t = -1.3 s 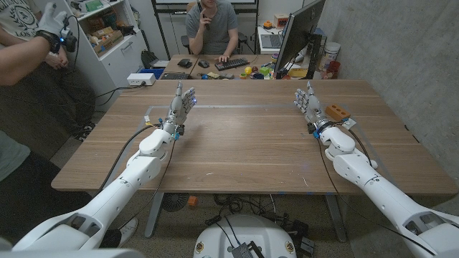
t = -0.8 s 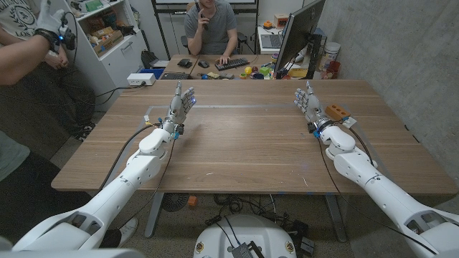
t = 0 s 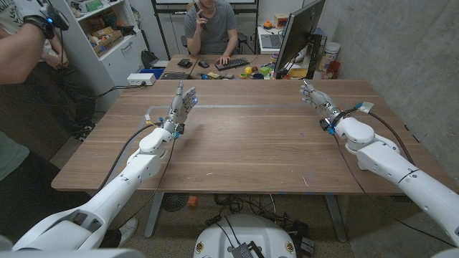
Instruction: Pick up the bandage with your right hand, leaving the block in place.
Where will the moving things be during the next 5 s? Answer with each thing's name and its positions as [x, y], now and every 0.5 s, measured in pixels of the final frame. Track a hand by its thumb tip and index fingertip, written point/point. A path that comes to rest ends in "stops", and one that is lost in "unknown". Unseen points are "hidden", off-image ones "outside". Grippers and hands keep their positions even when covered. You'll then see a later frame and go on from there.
left robot hand: [181, 81]/[194, 87] [183, 81]/[197, 88] [186, 81]/[199, 88] [188, 81]/[202, 88] [189, 82]/[203, 89] [190, 82]/[205, 90] [191, 82]/[205, 90] [192, 83]/[206, 90] stops
right robot hand: [302, 99]/[303, 81] [308, 104]/[314, 88] [315, 109]/[324, 95] [323, 118]/[333, 104] [334, 132]/[340, 114] [340, 145]/[344, 126] [347, 157]/[349, 136] [355, 168]/[354, 146] [362, 171]/[358, 150] [370, 174]/[364, 153] [372, 173]/[367, 156]
operator's gloved hand: outside outside outside outside [79, 39]/[73, 32] [86, 46]/[81, 40] [88, 53]/[89, 47] [91, 59]/[97, 54] [96, 62]/[104, 57] [100, 65]/[108, 59] [101, 71]/[109, 64]

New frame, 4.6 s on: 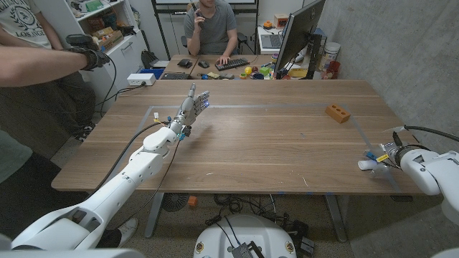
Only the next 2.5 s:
white bandage roll: [368, 165] [367, 165] [367, 164] [369, 165] [374, 148] [387, 122]
right robot hand: [372, 175]/[366, 154] [372, 173]/[367, 156] [371, 170]/[366, 158] [373, 170]/[368, 159] [378, 152]/[372, 142] [390, 126]/[383, 116]
operator's gloved hand: [100, 66]/[109, 59] [101, 72]/[109, 65] [102, 76]/[109, 69] [97, 66]/[103, 57] [84, 40]/[90, 33] [68, 16]/[74, 11]

